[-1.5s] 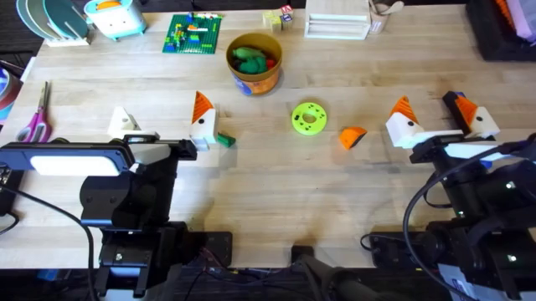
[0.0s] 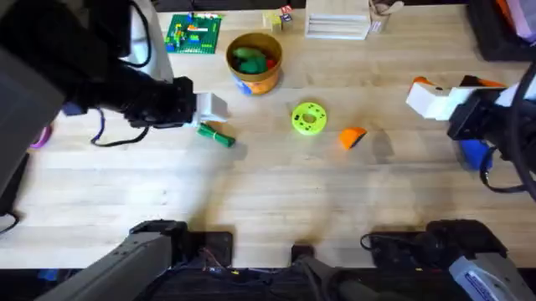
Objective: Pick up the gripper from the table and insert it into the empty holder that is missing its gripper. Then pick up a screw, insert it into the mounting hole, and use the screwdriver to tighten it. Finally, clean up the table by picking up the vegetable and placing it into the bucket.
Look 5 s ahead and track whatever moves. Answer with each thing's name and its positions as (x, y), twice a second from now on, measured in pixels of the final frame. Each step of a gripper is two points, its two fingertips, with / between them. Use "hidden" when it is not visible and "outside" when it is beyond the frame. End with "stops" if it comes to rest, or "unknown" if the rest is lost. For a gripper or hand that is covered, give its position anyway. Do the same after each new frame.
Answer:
left gripper: (204, 109)/(223, 117) (229, 91)/(262, 83) (255, 74)/(301, 48) (270, 38)/(317, 10) (206, 42)/(294, 80) (202, 94)/(278, 122) (203, 101)/(277, 128) (206, 106)/(276, 132) (213, 110)/(279, 134) (220, 114)/(284, 139) (227, 116)/(289, 148)
right gripper: (416, 79)/(466, 78) (416, 80)/(466, 78) (416, 80)/(466, 79) (416, 80)/(466, 79) (416, 80)/(466, 79) (416, 80)/(466, 79) (416, 80)/(466, 79) (416, 80)/(466, 78) (416, 80)/(466, 78) (406, 89)/(450, 85) (379, 114)/(410, 105)

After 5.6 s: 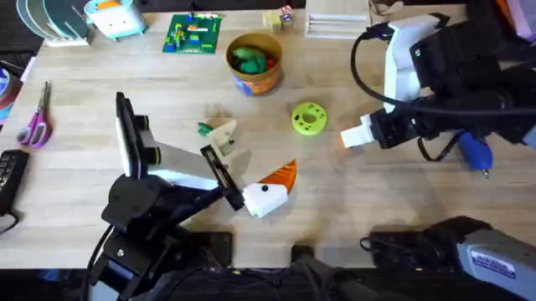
orange gripper fingertip: (352, 137) (350, 137) (325, 119) (295, 97) (268, 118) (254, 131) (243, 129) (232, 127) (226, 126) (229, 130) (231, 131)
left gripper: (235, 120)/(296, 159) (235, 120)/(296, 159) (235, 120)/(296, 159) (235, 120)/(296, 159) (235, 118)/(296, 161) (235, 118)/(296, 161) (229, 116)/(292, 155) (221, 113)/(286, 146) (217, 112)/(282, 141) (221, 113)/(286, 145) (225, 114)/(288, 149)
right gripper: (347, 143)/(362, 128) (350, 140)/(358, 133) (326, 119)/(332, 120) (296, 94)/(301, 102) (276, 111)/(281, 121) (263, 120)/(269, 130) (252, 118)/(258, 128) (237, 116)/(243, 126) (226, 114)/(232, 124) (227, 116)/(233, 127) (229, 116)/(235, 128)

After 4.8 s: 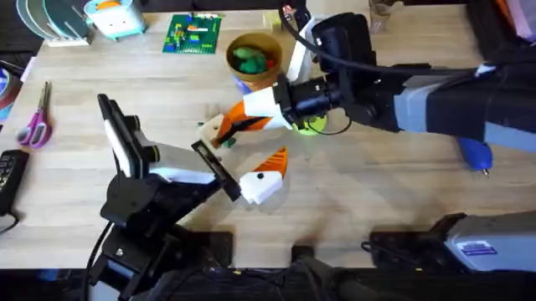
orange gripper fingertip: (229, 130) (234, 132) (246, 136) (252, 140) stops
left gripper: (222, 114)/(286, 145) (229, 115)/(291, 154) (262, 127)/(298, 167) (277, 136)/(302, 177) stops
right gripper: (227, 116)/(233, 127) (231, 116)/(238, 129) (232, 117)/(247, 131) (247, 99)/(263, 112) (275, 88)/(293, 92) (290, 111)/(308, 104) (291, 126)/(306, 115) (292, 125)/(302, 116) (298, 121)/(301, 118) (302, 113)/(305, 111) (298, 89)/(301, 87)

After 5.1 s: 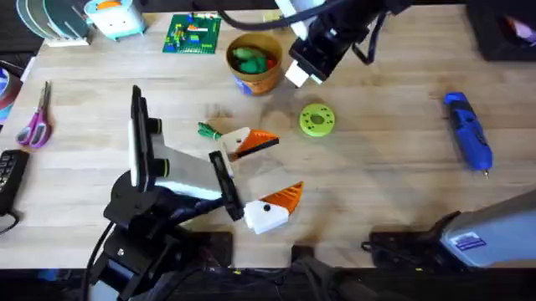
orange gripper fingertip: (254, 142) (255, 141) (255, 141) (255, 141) (255, 141) (255, 141) (257, 143) (262, 153) (268, 163) stops
left gripper: (279, 139)/(303, 181) (280, 139)/(303, 185) (281, 139)/(303, 186) (281, 139)/(303, 186) (281, 139)/(303, 186) (281, 139)/(303, 186) (282, 141)/(302, 183) (286, 150)/(297, 173) (291, 160)/(292, 162) stops
right gripper: (297, 84)/(301, 83) (260, 106)/(264, 104) (243, 128)/(247, 127) (239, 140)/(243, 138) (238, 143)/(244, 139) (239, 152)/(247, 132) (262, 152)/(270, 113) (335, 118)/(361, 92) (408, 84)/(452, 70) (461, 97)/(502, 108) (462, 110)/(509, 107)

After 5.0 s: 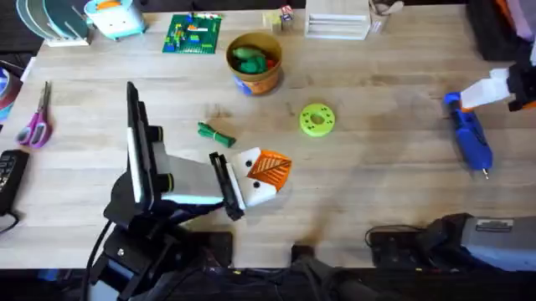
blue electric screwdriver: (469, 133) (469, 133) (469, 133) (464, 131) (497, 84) (521, 25) (410, 40) (305, 56) (240, 72) (234, 77) (234, 80)
right gripper: (462, 110)/(509, 107) (446, 116)/(490, 112) (441, 121)/(482, 118) (445, 118)/(475, 118) (482, 69)/(512, 69) (515, 0)/(534, 10) (400, 19)/(425, 4) (289, 41)/(318, 7) (214, 73)/(242, 36) (209, 79)/(236, 41) (209, 83)/(234, 43)

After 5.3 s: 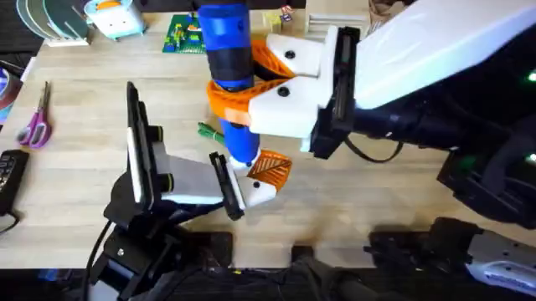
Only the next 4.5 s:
blue electric screwdriver: (234, 82) (234, 86) (236, 81) (237, 79) (237, 77) (237, 77) (236, 81) (234, 83) (273, 40) (353, 30)
right gripper: (209, 84)/(234, 45) (210, 90)/(234, 52) (211, 84)/(236, 46) (213, 80)/(238, 43) (213, 77)/(237, 41) (213, 77)/(237, 42) (212, 80)/(235, 45) (209, 80)/(232, 47) (250, 36)/(281, 0) (334, 32)/(353, 17)

